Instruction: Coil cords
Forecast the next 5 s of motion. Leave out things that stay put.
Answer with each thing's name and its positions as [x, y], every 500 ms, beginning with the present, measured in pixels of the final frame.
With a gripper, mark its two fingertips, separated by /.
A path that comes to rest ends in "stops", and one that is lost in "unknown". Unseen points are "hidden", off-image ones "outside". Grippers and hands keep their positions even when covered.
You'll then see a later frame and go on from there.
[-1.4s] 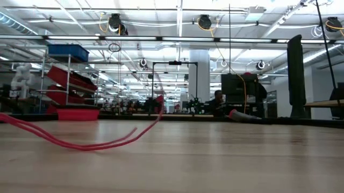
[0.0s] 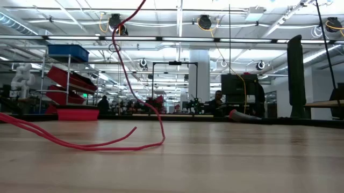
red cord: [126, 125] [125, 127] [124, 128] [124, 129] [89, 145] [94, 117] [123, 125] [126, 134] stops

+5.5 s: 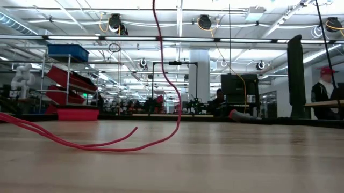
robot's left gripper: outside outside outside outside outside [171, 58]/[171, 58] [191, 43]/[191, 43] [200, 36]/[200, 36] [224, 9]/[224, 9] outside outside

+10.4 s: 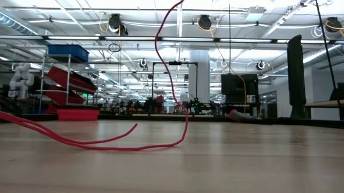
red cord: [131, 131] [131, 130] [132, 129] [134, 127] [135, 126] [134, 130] [126, 138] [113, 127] [112, 127] [114, 131] [119, 143]

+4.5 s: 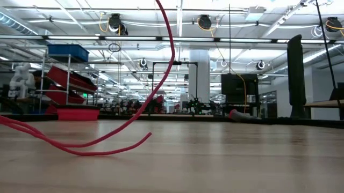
red cord: [114, 131] [119, 143] [126, 144] stops

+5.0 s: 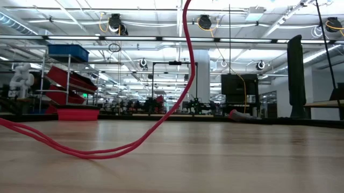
red cord: [128, 145] [128, 145] [128, 145] [128, 145] [130, 144] [128, 132] [94, 115] [99, 114] [96, 111] [90, 106] [84, 102]

